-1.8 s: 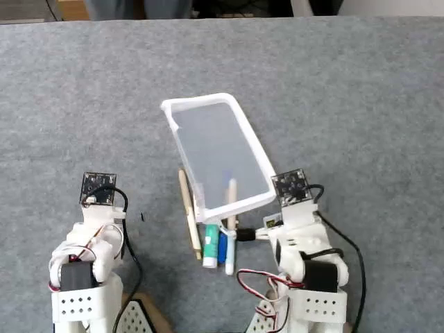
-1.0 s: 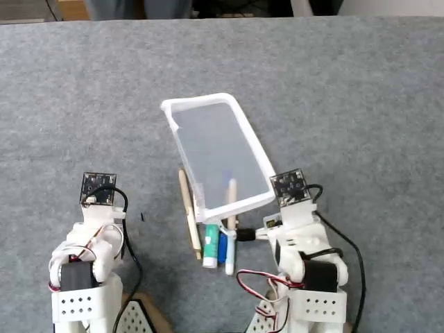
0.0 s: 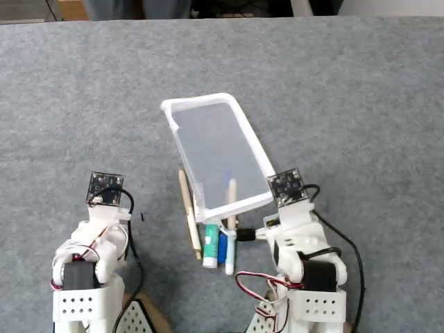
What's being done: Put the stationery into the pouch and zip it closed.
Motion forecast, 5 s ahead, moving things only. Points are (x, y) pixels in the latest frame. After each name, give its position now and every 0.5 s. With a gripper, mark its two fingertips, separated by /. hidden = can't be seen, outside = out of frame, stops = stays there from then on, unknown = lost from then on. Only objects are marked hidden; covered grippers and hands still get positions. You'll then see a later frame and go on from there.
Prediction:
translucent white zipper pouch: (218, 157) (218, 157) (217, 156) (216, 154) (216, 154) (216, 154) (216, 154) (215, 153) (214, 153) (217, 147) (217, 142)
blue and black marker: (225, 217) (225, 217) (220, 218) (213, 220) stops
pastel pink and blue pen: (231, 227) (231, 227) (225, 229) (217, 232) stops
green glue stick: (212, 239) (212, 239) (205, 239) (195, 237) (195, 237) (195, 237) (195, 237) (191, 236) stops
beige pen: (190, 214) (190, 214) (186, 215) (180, 215) stops
left gripper: (109, 225)/(118, 225) (104, 223)/(127, 223) (101, 221)/(131, 222) (101, 221)/(130, 223) (101, 221)/(130, 223) (101, 221)/(130, 223) (101, 221)/(130, 223) (101, 221)/(130, 223) (101, 221)/(130, 222) (93, 201)/(125, 201) (88, 187)/(120, 182)
right gripper: (275, 219)/(280, 218) (262, 217)/(268, 214) (241, 215)/(250, 210) (218, 216)/(233, 205) (211, 219)/(229, 204) (208, 223)/(226, 208) (206, 227)/(224, 212) (205, 225)/(216, 216) (206, 223)/(211, 218) (211, 207)/(216, 203) (209, 188)/(214, 184)

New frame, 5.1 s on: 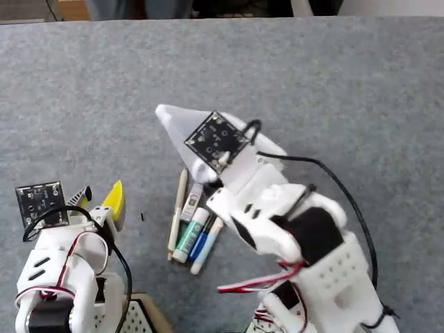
translucent white zipper pouch: (216, 142) (211, 152) (210, 160) (210, 147) (210, 142) (209, 142) (207, 142) (206, 142) (206, 140) (206, 140) (214, 145)
left gripper: (88, 187)/(120, 180) (76, 189)/(108, 178) (119, 176)/(154, 180) (143, 167)/(178, 172) (160, 162)/(194, 167) (167, 156)/(200, 164) (171, 149)/(202, 159) (170, 151)/(201, 160) (166, 160)/(196, 166) (163, 165)/(188, 169) (162, 163)/(173, 166)
right gripper: (206, 184)/(212, 180) (210, 170)/(215, 166) (203, 180)/(208, 176) (204, 182)/(209, 177) (202, 175)/(208, 170) (202, 168)/(208, 164) (203, 167)/(209, 163) (204, 165)/(210, 161) stops

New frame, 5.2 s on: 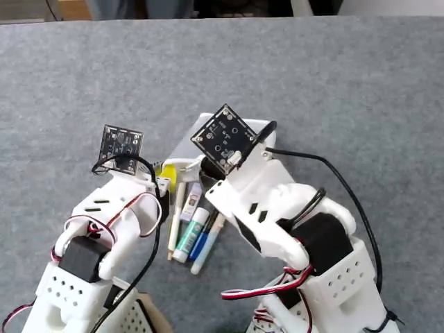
translucent white zipper pouch: (219, 148) (219, 147) (218, 145) (218, 145) (217, 146) (214, 148) (210, 150) (205, 157) (198, 154) stops
left gripper: (162, 163)/(171, 165) (162, 163)/(169, 165) (162, 163)/(170, 164) (164, 163)/(171, 165) (162, 162)/(169, 164) (160, 160)/(166, 162) (156, 156)/(163, 158) (151, 162)/(159, 164) (149, 161)/(158, 164) (147, 161)/(162, 165) (147, 162)/(170, 168)
right gripper: (203, 162)/(208, 158) (218, 160)/(223, 157) (238, 158)/(244, 155) (257, 161)/(262, 157) (262, 165)/(273, 156) (253, 181)/(279, 157) (242, 192)/(286, 160) (218, 185)/(258, 149) (209, 181)/(231, 162) (211, 178)/(219, 170) (212, 177)/(217, 172)

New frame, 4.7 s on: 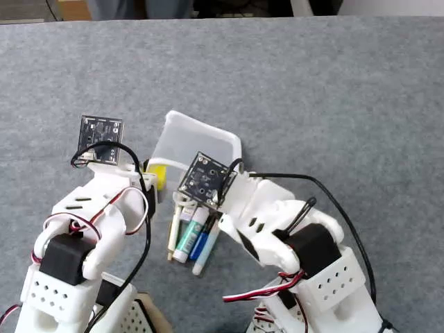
translucent white zipper pouch: (196, 153) (201, 154) (204, 155) (203, 156) (200, 157) (194, 159) (178, 162) (154, 166) (147, 165) (140, 163) (135, 162)
left gripper: (146, 161)/(165, 166) (148, 163)/(174, 169) (148, 166)/(180, 173) (146, 168)/(167, 174) (147, 170)/(157, 173) (141, 172)/(148, 174) (123, 177)/(130, 178) (102, 182)/(108, 183) (96, 183)/(102, 183) (90, 183)/(96, 183) (85, 184)/(92, 184)
right gripper: (212, 177)/(217, 172) (212, 177)/(218, 172) (213, 178)/(218, 173) (213, 180)/(219, 175) (212, 181)/(219, 174) (209, 186)/(229, 162) (219, 188)/(252, 151) (243, 183)/(274, 154) (235, 180)/(263, 158) (228, 177)/(252, 163) (221, 178)/(243, 171)

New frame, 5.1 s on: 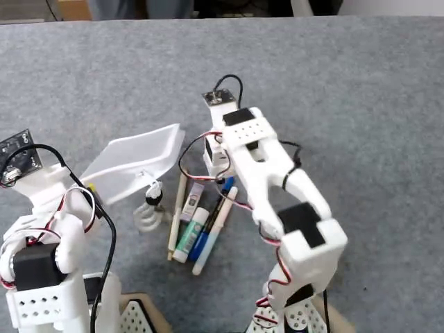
translucent white zipper pouch: (135, 162) (134, 162) (133, 162) (133, 162) (133, 161) (132, 161) (133, 161) (139, 160) (154, 159) (161, 161) (162, 165)
blue and black marker: (212, 219) (214, 219) (215, 221) (216, 187) (208, 148) (210, 129) (218, 134) (196, 161) (163, 179) (141, 176) (139, 169)
pastel pink and blue pen: (215, 230) (217, 231) (221, 233) stops
left gripper: (85, 184)/(92, 184) (85, 184)/(92, 184) (85, 184)/(92, 184) (85, 184)/(92, 184) (85, 184)/(92, 184) (85, 184)/(92, 184) (88, 183)/(94, 183) (96, 182)/(102, 182) (108, 180)/(114, 181) (112, 176)/(119, 177) (113, 176)/(119, 178)
right gripper: (220, 182)/(242, 176) (222, 182)/(241, 177) (220, 181)/(233, 178) (218, 147)/(229, 144) (213, 113)/(224, 110) (222, 103)/(234, 97) (233, 114)/(245, 105) (207, 138)/(218, 125) (161, 152)/(172, 137) (127, 148)/(136, 134) (118, 147)/(126, 133)

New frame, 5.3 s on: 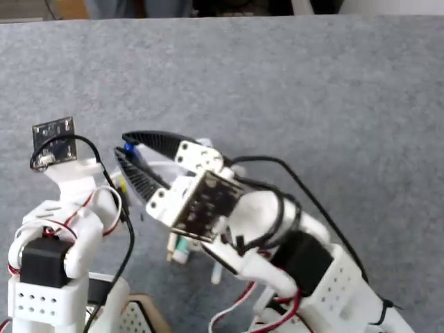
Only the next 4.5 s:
translucent white zipper pouch: (165, 168) (166, 168) (166, 169) (161, 166) (155, 164) (151, 159) (150, 154) stops
blue and black marker: (142, 168) (161, 176) (160, 179) (155, 174) (149, 171) (145, 165) (145, 159) stops
pastel pink and blue pen: (224, 234) (224, 234) (224, 234) (224, 234) (224, 234) (224, 234) (224, 234) (226, 235) (230, 235) (238, 236)
left gripper: (114, 178)/(121, 180) (115, 179)/(121, 180) (115, 179)/(121, 180) (110, 178)/(116, 180) (105, 177)/(111, 178) (103, 169)/(109, 171) (104, 160)/(110, 161) stops
right gripper: (117, 149)/(124, 136) (142, 169)/(149, 156) (149, 172)/(179, 125) (197, 168)/(220, 137) (214, 181)/(239, 158) (221, 193)/(247, 177) (225, 196)/(249, 188) (227, 197)/(248, 192) (232, 195)/(246, 192) (234, 194)/(243, 193)

